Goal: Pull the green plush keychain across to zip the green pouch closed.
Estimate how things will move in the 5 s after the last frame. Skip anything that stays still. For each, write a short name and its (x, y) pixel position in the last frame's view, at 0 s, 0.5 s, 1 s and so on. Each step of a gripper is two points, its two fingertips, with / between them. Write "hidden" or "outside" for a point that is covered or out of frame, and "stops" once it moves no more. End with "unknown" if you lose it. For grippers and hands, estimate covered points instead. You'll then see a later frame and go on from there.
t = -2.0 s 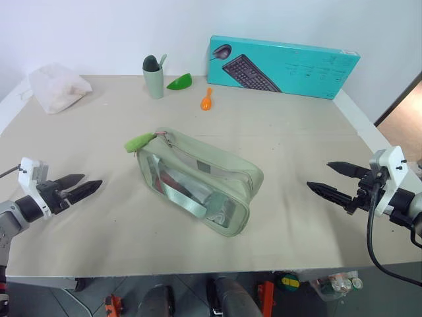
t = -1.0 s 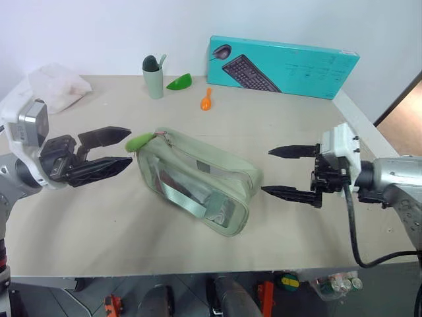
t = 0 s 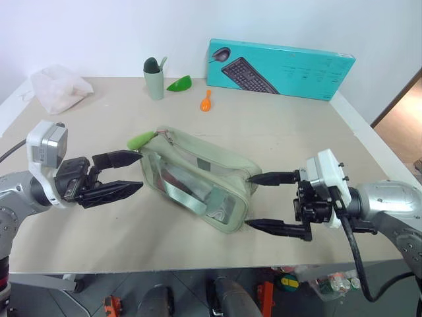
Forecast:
green pouch with clear window: (200, 179) (200, 178) (196, 178) (197, 170) (199, 167) (201, 172) stops
green plush keychain: (142, 140) (142, 139) (137, 148) (130, 169) (137, 147) (138, 158) (138, 158) (138, 158) (138, 158) (137, 158) (137, 153)
left gripper: (143, 156)/(144, 184) (142, 157)/(144, 186) (138, 155)/(142, 183) (120, 137)/(123, 160) (115, 139)/(120, 161) (124, 137)/(127, 159) (139, 143)/(140, 169) (140, 153)/(144, 177) (121, 149)/(130, 168) (134, 158)/(142, 175) (136, 156)/(141, 161)
right gripper: (246, 180)/(244, 222) (232, 183)/(224, 215) (236, 186)/(233, 192) (245, 166)/(242, 175) (236, 146)/(230, 182) (251, 152)/(253, 189) (265, 153)/(261, 186) (255, 166)/(252, 172) stops

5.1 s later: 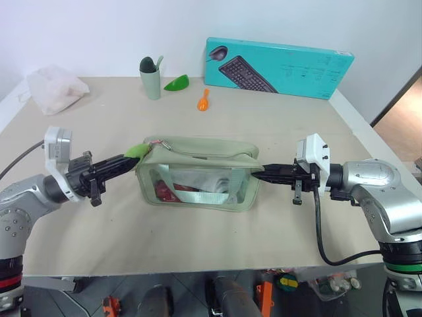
green pouch with clear window: (199, 173) (199, 174) (198, 174) (198, 174) (198, 174) (198, 175) (200, 175) (203, 175) (210, 174) stops
green plush keychain: (137, 153) (161, 131) (177, 142) (183, 151) (183, 153) (183, 154) (184, 154) (187, 154) (197, 150) (200, 148) (218, 144)
left gripper: (136, 155)/(140, 159) (159, 132)/(163, 136) (161, 127)/(166, 138) (150, 119)/(157, 137) (149, 141)/(154, 153) (149, 163)/(152, 168) (149, 168)/(152, 171) (152, 167)/(155, 170) (160, 163)/(163, 166) (163, 164)/(166, 167) (161, 169)/(164, 172)
right gripper: (254, 168)/(251, 174) (253, 168)/(249, 174) (252, 169)/(249, 174) (252, 169)/(249, 174) (252, 169)/(248, 175) (251, 169)/(248, 175) (255, 163)/(250, 174) (269, 130)/(259, 164) (214, 126)/(208, 171) (199, 133)/(194, 165) (220, 140)/(216, 151)

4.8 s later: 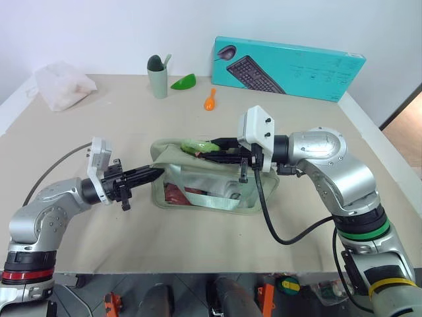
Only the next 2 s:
green plush keychain: (200, 147) (253, 138) (307, 145) (282, 190) (266, 197)
left gripper: (162, 168)/(165, 170) (159, 172)/(162, 175) (158, 176)/(161, 179) (160, 174)/(164, 177) (158, 168)/(162, 171)
right gripper: (202, 143)/(197, 155) (256, 135)/(252, 143) (310, 141)/(306, 146) (282, 186)/(278, 193) (280, 163)/(269, 188)

